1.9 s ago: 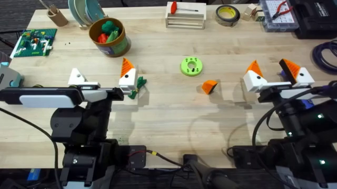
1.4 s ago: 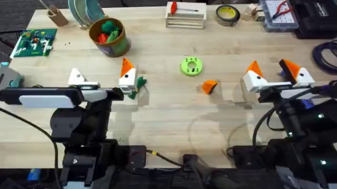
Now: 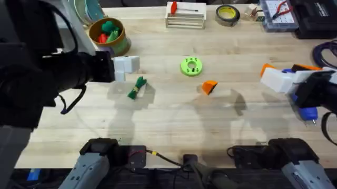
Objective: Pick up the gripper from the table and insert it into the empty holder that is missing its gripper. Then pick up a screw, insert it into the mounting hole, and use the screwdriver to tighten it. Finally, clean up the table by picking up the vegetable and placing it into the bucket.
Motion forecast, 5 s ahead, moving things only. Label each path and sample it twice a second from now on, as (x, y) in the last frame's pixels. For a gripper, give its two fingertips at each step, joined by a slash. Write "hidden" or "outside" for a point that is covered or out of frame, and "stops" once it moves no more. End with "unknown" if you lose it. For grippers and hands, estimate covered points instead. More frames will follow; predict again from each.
left gripper: (119, 78)/(134, 66) (125, 76)/(140, 66) (131, 75)/(145, 66) (137, 73)/(151, 66) (123, 61)/(139, 38) (118, 56)/(136, 27) (107, 48)/(136, 26) (87, 36)/(136, 23) (67, 24)/(135, 21) (85, 50)/(141, 49) (96, 60)/(146, 59)
right gripper: (264, 65)/(294, 65) (262, 66)/(290, 67) (259, 67)/(285, 68) (257, 69)/(281, 70) (255, 75)/(278, 75) (252, 91)/(273, 91) (250, 100)/(270, 100) stops

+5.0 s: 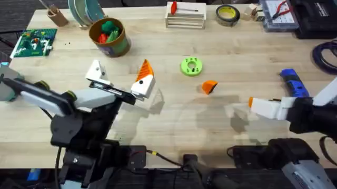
left gripper: (96, 60)/(146, 59) (103, 67)/(148, 66) (103, 67)/(148, 66) (103, 67)/(148, 66) (114, 67)/(158, 74) (136, 71)/(175, 94) (140, 73)/(178, 99) (142, 74)/(179, 102) stops
right gripper: (250, 100)/(270, 100) (250, 100)/(270, 100) (250, 100)/(270, 100) (250, 100)/(270, 100) (250, 100)/(270, 100) (251, 97)/(270, 98) (253, 84)/(275, 84) (247, 79)/(267, 81) (235, 81)/(252, 83) (221, 84)/(238, 84) (208, 87)/(224, 85)

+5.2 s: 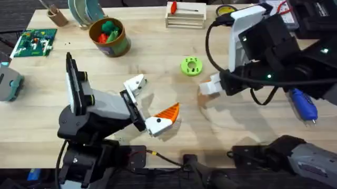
orange gripper fingertip: (210, 87) hidden hidden hidden hidden (210, 87) (200, 85) (188, 83) (177, 81) (180, 86) (184, 85)
right gripper: (203, 89)/(218, 86) (205, 90)/(216, 85) (207, 90)/(215, 85) (208, 90)/(214, 85) (209, 90)/(214, 85) (209, 89)/(213, 86) (201, 86)/(205, 84) (191, 81)/(194, 82) (180, 77)/(183, 80) (183, 82)/(186, 85) (188, 81)/(191, 85)

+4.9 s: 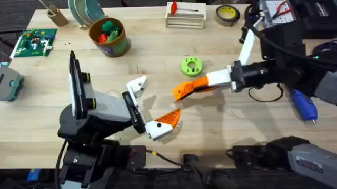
orange gripper fingertip: (185, 90) (181, 78) (178, 85) (173, 85) (168, 85) (164, 86) (158, 87) (154, 85) (153, 86) (147, 85) (144, 83)
left gripper: (146, 76)/(180, 109) (146, 76)/(180, 108) (146, 76)/(180, 108) (146, 76)/(180, 108) (146, 76)/(180, 108) (146, 76)/(180, 108) (145, 75)/(180, 107) (143, 74)/(178, 104) (145, 75)/(180, 107) (144, 75)/(179, 106) (140, 73)/(177, 102)
right gripper: (189, 87)/(192, 90) (185, 74)/(189, 78) (183, 81)/(186, 85) (178, 81)/(181, 87) (173, 82)/(176, 88) (169, 83)/(172, 89) (164, 83)/(167, 89) (160, 81)/(163, 87) (158, 82)/(161, 87) (152, 80)/(155, 86) (146, 76)/(150, 83)

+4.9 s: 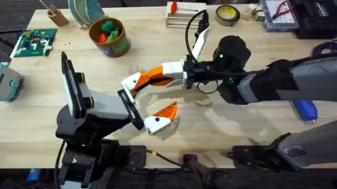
orange gripper fingertip: (144, 82) (146, 84) (149, 86) (152, 88) stops
left gripper: (140, 72)/(176, 101) (143, 74)/(179, 104) (154, 79)/(180, 109) (168, 85)/(182, 113) stops
right gripper: (146, 76)/(150, 83) (145, 76)/(151, 83) (152, 68)/(157, 78) (166, 54)/(169, 67) (188, 39)/(189, 49) (196, 26)/(205, 34) (196, 35)/(210, 39) (185, 66)/(196, 62) (185, 73)/(196, 66) (188, 72)/(197, 67) (189, 72)/(197, 67)

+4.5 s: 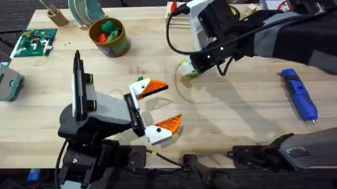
green ring-shaped screw holder: (192, 67) (191, 67) (191, 67) (191, 67) (190, 66) (190, 66) (191, 66) (196, 66) (199, 66) stops
right gripper: (188, 72)/(197, 67) (189, 72)/(197, 67) (189, 72)/(196, 67) (190, 72)/(196, 68) (190, 71)/(195, 68) (191, 71)/(194, 68) (191, 71)/(194, 68) (196, 70)/(199, 68) (199, 67)/(202, 65) (199, 55)/(201, 54) (193, 53)/(196, 52)

